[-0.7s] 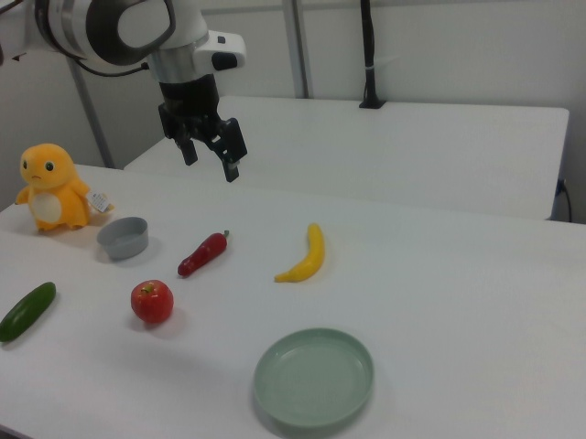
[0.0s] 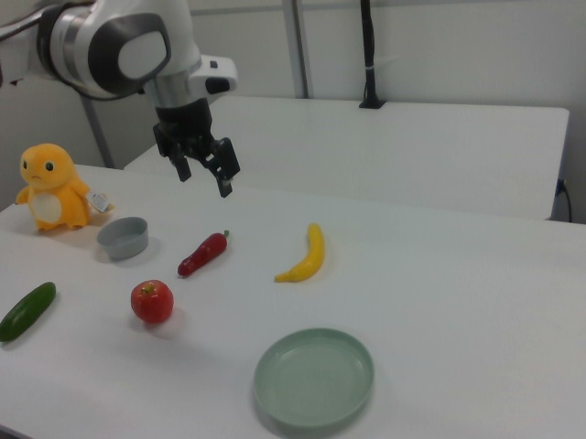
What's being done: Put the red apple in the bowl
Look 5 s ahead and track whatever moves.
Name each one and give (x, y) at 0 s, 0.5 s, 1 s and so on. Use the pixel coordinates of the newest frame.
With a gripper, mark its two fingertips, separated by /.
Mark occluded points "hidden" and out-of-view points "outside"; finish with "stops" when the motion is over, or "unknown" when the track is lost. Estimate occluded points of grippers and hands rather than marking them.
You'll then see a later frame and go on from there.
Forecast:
red apple: (152, 302) (152, 302) (152, 302) (152, 302) (152, 302) (153, 301) (143, 271) (133, 242) (124, 212) (123, 219) (123, 227)
black robot gripper: (184, 180)/(225, 196) (152, 219)/(194, 232) (123, 256)/(165, 267) (125, 272)/(168, 281) (129, 284)/(168, 291) (132, 294)/(166, 298) (123, 265)/(155, 270) (114, 236)/(145, 242) (105, 207)/(134, 214) (103, 208)/(134, 214) (101, 209)/(134, 214)

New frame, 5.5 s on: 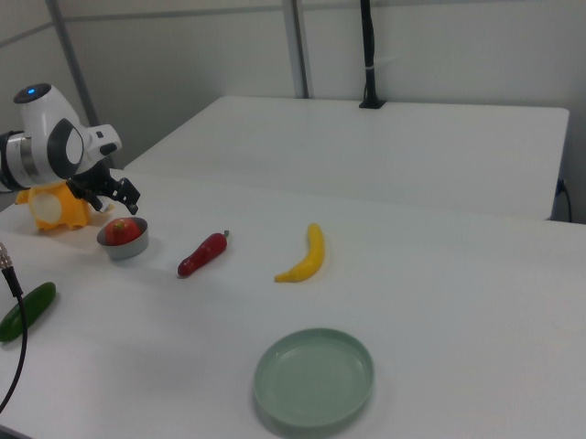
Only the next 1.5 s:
black robot gripper: (99, 210)/(134, 214) (115, 206)/(151, 211) (132, 201)/(167, 209) (144, 198)/(179, 207)

